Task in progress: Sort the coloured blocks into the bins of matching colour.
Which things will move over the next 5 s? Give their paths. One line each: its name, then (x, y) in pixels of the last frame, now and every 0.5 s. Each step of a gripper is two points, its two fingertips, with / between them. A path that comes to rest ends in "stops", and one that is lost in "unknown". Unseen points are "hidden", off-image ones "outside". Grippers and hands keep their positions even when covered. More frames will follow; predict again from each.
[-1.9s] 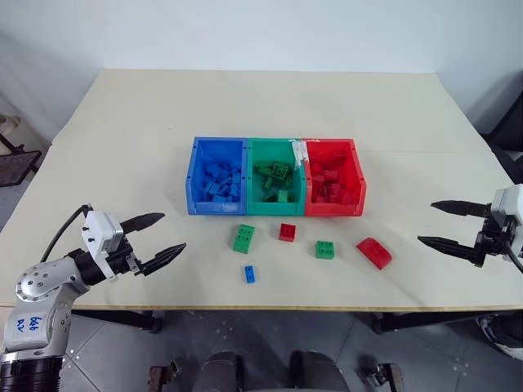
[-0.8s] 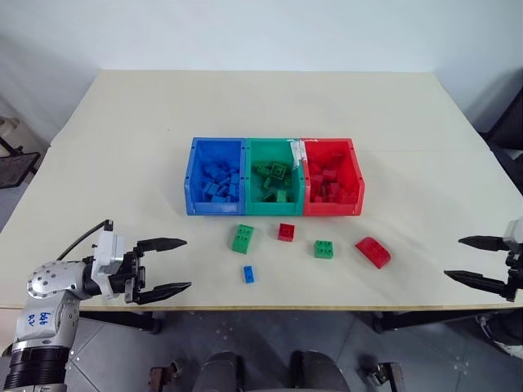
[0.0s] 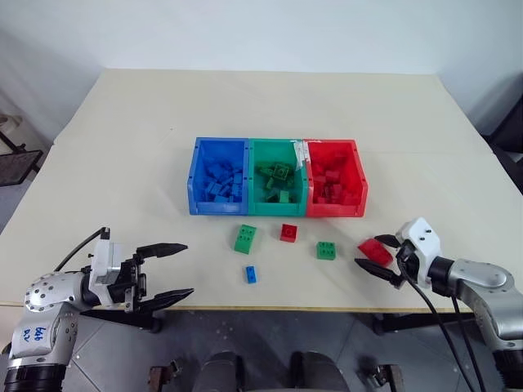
red curved block: (374, 252) (389, 228) (346, 166) (329, 180) (323, 185) (325, 186) (325, 186) (322, 186) (320, 185) hidden (320, 185)
green square block: (324, 250) (324, 250) (324, 250) (324, 250) (324, 250) (324, 250) (321, 243) (306, 210) (290, 177) (273, 172) (268, 181)
left gripper: (188, 247)/(195, 290) (187, 244)/(194, 287) (195, 236)/(202, 278) (192, 234)/(201, 275) (184, 232)/(194, 271) (176, 232)/(187, 270) (172, 235)/(183, 275) (167, 236)/(180, 275) (163, 237)/(178, 276) (158, 237)/(174, 275) (154, 238)/(168, 276)
right gripper: (373, 238)/(354, 260) (391, 220)/(375, 232) (353, 158)/(336, 172) (358, 160)/(339, 186) (402, 203)/(389, 235) (384, 227)/(376, 261) (340, 223)/(332, 256) (318, 196)/(310, 222) (297, 168)/(288, 187) (314, 178)/(306, 203) (368, 213)/(365, 247)

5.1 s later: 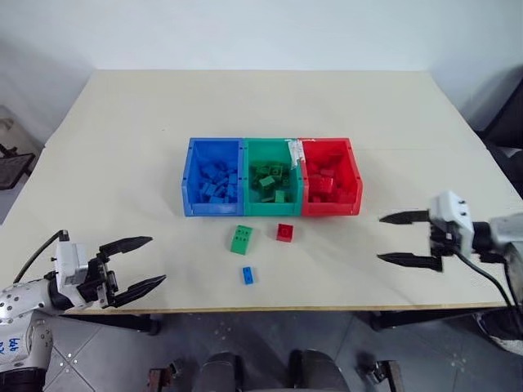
red curved block: (320, 185) (317, 185) (320, 185) (317, 185) (317, 185) (323, 187) (322, 188) (324, 188) (332, 189) (335, 189) (336, 189)
green square block: (266, 183) (264, 183) (266, 183) (265, 182) (265, 182) (268, 182) (266, 182) (267, 182) (274, 182) (278, 182) (279, 182)
red square block: (284, 233) (284, 233) (284, 233) (299, 210) (318, 177) (329, 174) (328, 173) (329, 173) (338, 175) (342, 175) (342, 176)
large green block: (239, 240) (239, 240) (239, 240) (239, 240) (240, 240) (242, 239) (241, 239) (241, 239) (248, 238) (250, 238) (252, 235)
small blue block: (246, 276) (246, 276) (246, 276) (246, 276) (246, 276) (248, 276) (247, 275) (247, 275) (253, 274) stops
left gripper: (153, 238)/(167, 276) (150, 233)/(163, 269) (152, 238)/(166, 277) (151, 239)/(167, 277) (153, 236)/(169, 275) (156, 233)/(171, 271) (155, 233)/(170, 271) (184, 242)/(202, 282) (212, 236)/(242, 263) (230, 233)/(264, 251) (242, 234)/(259, 243)
right gripper: (378, 220)/(377, 256) (360, 223)/(354, 257) (292, 226)/(281, 256) (304, 201)/(292, 224) (322, 167)/(307, 187) (336, 161)/(324, 193) (369, 208)/(364, 244) (370, 215)/(370, 254) (356, 215)/(361, 254) (356, 212)/(362, 252) (360, 210)/(364, 250)

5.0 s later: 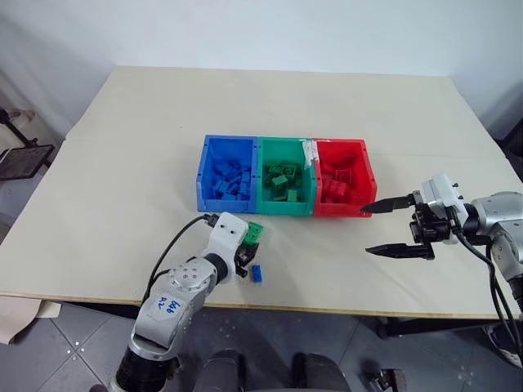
large green block: (252, 235) (270, 226) (296, 161) (282, 192) stops
small blue block: (257, 274) (257, 274) (258, 274) (258, 274) (256, 274) (254, 274) (254, 274) (254, 274) (253, 266) (250, 205) (237, 183)
left gripper: (242, 234)/(259, 243) (257, 228)/(275, 236) (282, 165)/(301, 173) (266, 166)/(301, 182) (223, 227)/(249, 254) (195, 272)/(215, 307) (225, 254)/(241, 291) (248, 252)/(261, 286) (251, 258)/(257, 273) (246, 198)/(257, 215) (217, 191)/(232, 213)
right gripper: (360, 210)/(364, 250) (362, 207)/(367, 247) (366, 203)/(369, 243) (369, 206)/(372, 246) (371, 205)/(373, 244) (374, 203)/(377, 241) (372, 204)/(376, 244) (372, 212)/(376, 255) (372, 213)/(376, 256) (372, 212)/(375, 253) (376, 206)/(377, 246)

